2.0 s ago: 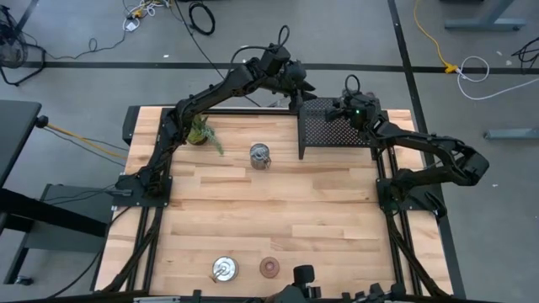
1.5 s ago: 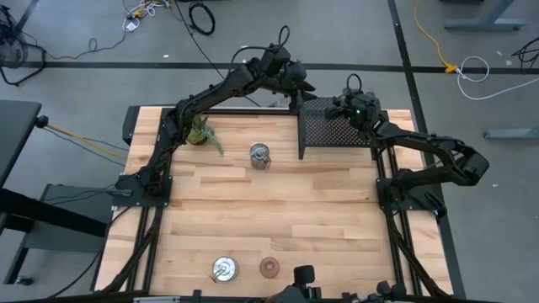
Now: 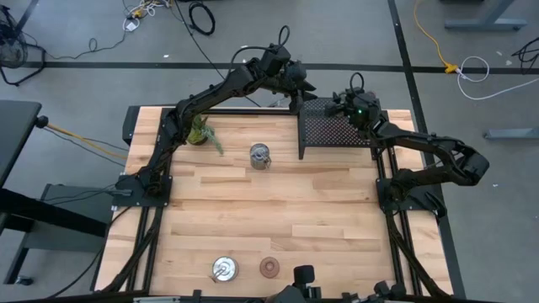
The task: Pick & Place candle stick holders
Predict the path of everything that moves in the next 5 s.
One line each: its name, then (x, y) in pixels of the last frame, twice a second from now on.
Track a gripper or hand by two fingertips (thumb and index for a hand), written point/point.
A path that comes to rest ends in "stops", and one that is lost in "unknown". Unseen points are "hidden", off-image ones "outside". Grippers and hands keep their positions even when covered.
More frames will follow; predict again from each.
robot's left gripper: (315, 89)/(316, 97) (315, 89)/(316, 97) (315, 90)/(316, 97) (315, 90)/(316, 97) (314, 90)/(316, 97) (296, 98)/(297, 104) (247, 122)/(246, 125) (225, 202)/(224, 203) (206, 248)/(206, 249) (208, 265)/(207, 271) (218, 274)/(215, 288)
robot's right gripper: (334, 92)/(345, 90) (336, 90)/(346, 88) (340, 90)/(350, 88) (342, 89)/(352, 87) (340, 87)/(353, 84) (340, 91)/(353, 87) (326, 127)/(333, 117) (322, 163)/(324, 150) (324, 176)/(323, 162) (318, 177)/(319, 164) (317, 179)/(318, 166)

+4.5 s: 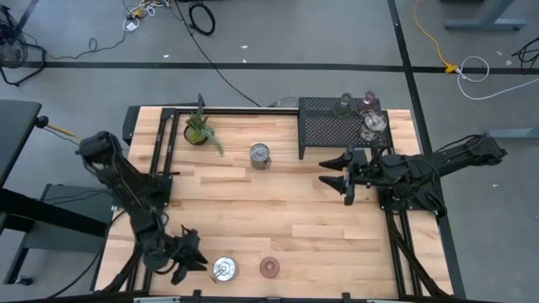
silver-lidded candle jar with orange tag: (225, 269) (228, 270) (231, 270) (232, 270) (232, 270) (233, 270) (236, 270) (239, 271) (244, 272) (251, 273) (258, 274)
robot's left gripper: (208, 265)/(207, 271) (218, 274)/(215, 288) (218, 278)/(214, 291) (216, 274)/(213, 287) (217, 275)/(214, 289) (223, 272)/(221, 287) (226, 269)/(223, 287) (231, 264)/(228, 283) (239, 262)/(236, 282) (246, 262)/(241, 284) (257, 266)/(251, 288)

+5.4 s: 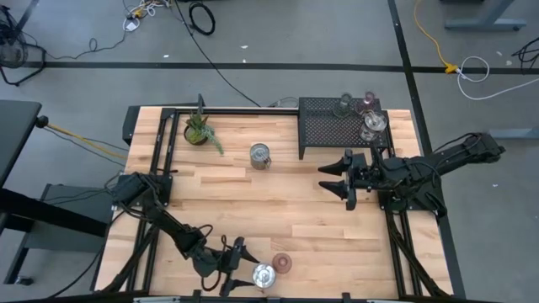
silver-lidded candle jar with orange tag: (264, 275) (274, 265) (282, 257) (282, 257) (282, 257) (282, 256) (281, 256) (281, 256) (282, 256) (283, 256) (300, 220)
pink glass candlestick holder: (282, 263) (294, 256) (304, 250) (304, 250) (305, 249) hidden hidden hidden hidden (305, 249) (305, 249)
robot's left gripper: (260, 263)/(255, 285) (262, 255)/(259, 277) (270, 228)/(273, 247) (272, 223)/(275, 243) (271, 220)/(273, 240) (270, 225)/(272, 245) (270, 231)/(270, 252) (269, 234)/(268, 254) stops
robot's right gripper: (318, 182)/(319, 170) (318, 183)/(319, 171) (311, 189)/(312, 177) (309, 219)/(309, 206) (310, 265)/(307, 251) (293, 292)/(292, 276) (288, 263)/(292, 255) (289, 250)/(293, 244) (287, 253)/(290, 247) (289, 249)/(289, 249) (301, 212)/(301, 212)

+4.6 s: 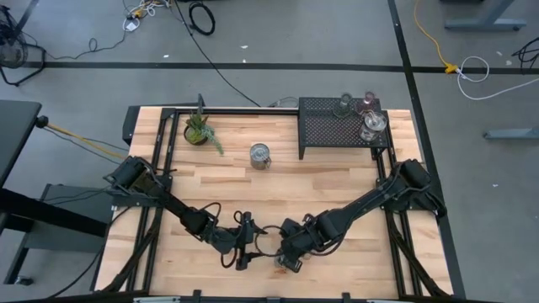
silver-lidded candle jar with orange tag: (284, 256) (305, 211) (325, 166) (343, 130) (346, 128) (349, 127) (348, 128) (350, 126) stops
robot's left gripper: (268, 234)/(267, 255) (268, 236)/(267, 257) (269, 234)/(268, 254) (270, 231)/(270, 251) (270, 231)/(270, 251) (270, 231)/(270, 251) (270, 231)/(270, 251) (270, 231)/(270, 251) (270, 231)/(270, 251) (270, 230)/(270, 250) (260, 183)/(265, 201)
robot's right gripper: (291, 245)/(291, 245) (307, 197)/(307, 197) (345, 138)/(345, 138) (356, 120)/(356, 120) (356, 116)/(356, 116) (359, 115)/(359, 115) (356, 117)/(356, 117) (361, 116)/(362, 115) (360, 118)/(363, 118) (358, 113)/(360, 112) (341, 122)/(342, 121)

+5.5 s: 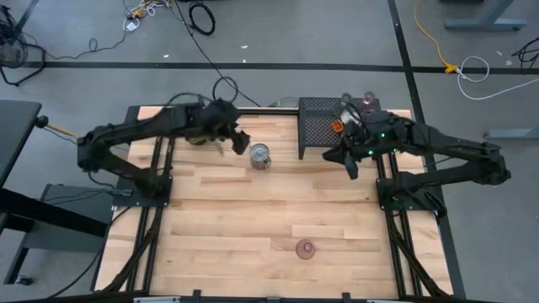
silver-lidded candle jar with brown tag: (260, 157) (260, 157) (260, 157) (260, 157) (260, 157) (266, 148) (273, 140) (279, 132) (301, 130) (314, 128) (316, 128)
robot's left gripper: (240, 126)/(251, 137) (247, 140)/(257, 151) (246, 141)/(254, 149) (248, 142)/(256, 150) (249, 144)/(256, 152) (251, 151)/(252, 152) (251, 146)/(251, 147) (269, 120)/(269, 120) (292, 117)/(292, 117) (306, 115)/(306, 115) (306, 114)/(306, 114)
robot's right gripper: (323, 156)/(323, 155) (317, 164)/(317, 162) stops

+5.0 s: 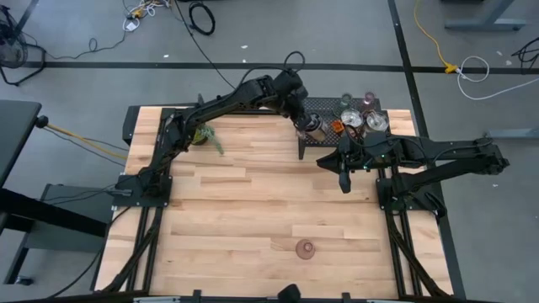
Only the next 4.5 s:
human hand: outside outside outside outside outside outside (495, 116)/(494, 125) (420, 67)/(424, 76) outside outside
robot's left gripper: (306, 114)/(306, 114) (309, 113)/(310, 113) (315, 113)/(316, 113) (317, 110)/(317, 111) (296, 131)/(297, 132) (290, 154)/(290, 155) (280, 188)/(280, 189) (256, 208)/(256, 208) (250, 212)/(250, 213) (248, 212)/(248, 213)
robot's right gripper: (317, 164)/(317, 162) (317, 164)/(317, 162) (317, 165)/(318, 162) (318, 165)/(318, 163) (318, 165)/(318, 162) (319, 169)/(320, 167) (321, 208)/(321, 206) (325, 248)/(324, 245) (318, 261)/(314, 248) (308, 265)/(305, 247)

